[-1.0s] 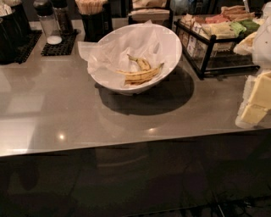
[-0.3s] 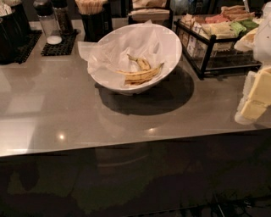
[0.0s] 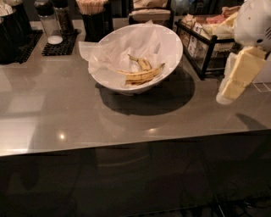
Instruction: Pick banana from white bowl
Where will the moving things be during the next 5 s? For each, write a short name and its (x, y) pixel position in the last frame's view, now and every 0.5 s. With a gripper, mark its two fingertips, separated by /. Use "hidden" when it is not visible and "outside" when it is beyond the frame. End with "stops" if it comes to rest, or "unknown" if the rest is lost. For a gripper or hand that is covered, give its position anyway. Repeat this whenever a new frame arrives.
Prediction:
robot gripper: (222, 101)/(216, 32) (188, 79)/(179, 18) (161, 74)/(153, 20) (154, 66)/(152, 20) (148, 58)/(148, 33) (143, 54)/(142, 40) (136, 65)/(136, 43) (136, 72)/(136, 46) (134, 72)/(131, 57) (134, 79)/(133, 61) (133, 84)/(133, 67)

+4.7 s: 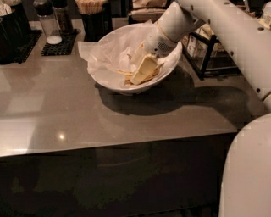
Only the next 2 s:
yellow spotted banana: (139, 74) (139, 74) (138, 73) (136, 70) (133, 63)
robot gripper: (133, 83)/(133, 62) (133, 85)/(133, 69) (133, 83)/(132, 71) (133, 78)/(132, 67) (134, 70)/(133, 58)

